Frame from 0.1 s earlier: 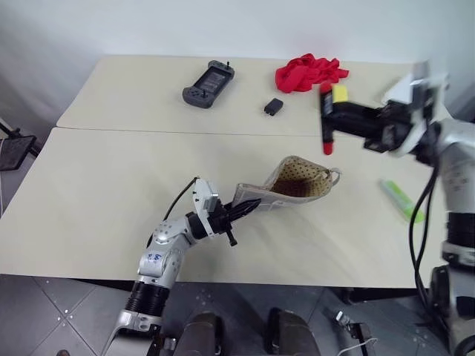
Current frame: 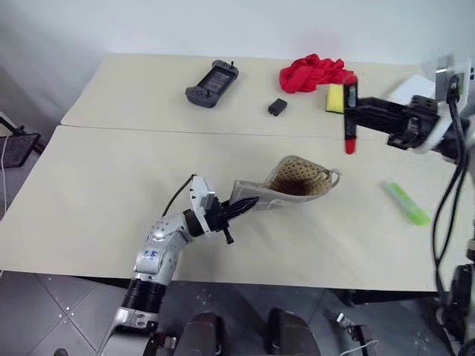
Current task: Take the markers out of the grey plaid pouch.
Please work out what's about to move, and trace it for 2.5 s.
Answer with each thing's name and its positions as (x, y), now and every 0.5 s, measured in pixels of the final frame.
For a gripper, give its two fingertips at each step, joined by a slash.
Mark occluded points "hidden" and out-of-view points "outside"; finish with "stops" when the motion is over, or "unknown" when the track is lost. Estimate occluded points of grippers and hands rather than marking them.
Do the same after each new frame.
grey plaid pouch: (285, 185) (250, 176) (215, 167) (197, 167) (194, 170) (192, 171)
black marker with red cap: (350, 114) (364, 149) (378, 185) (381, 199) (373, 200) (370, 200)
left gripper: (259, 198)/(257, 197) (228, 184)/(226, 184) (198, 171)/(196, 172) (181, 171)/(175, 165) (181, 173)/(167, 146) (189, 185)/(175, 148)
right gripper: (344, 113)/(347, 106) (341, 135)/(349, 121) (337, 158)/(352, 136) (327, 178)/(342, 148) (318, 195)/(328, 161) (314, 201)/(321, 165)

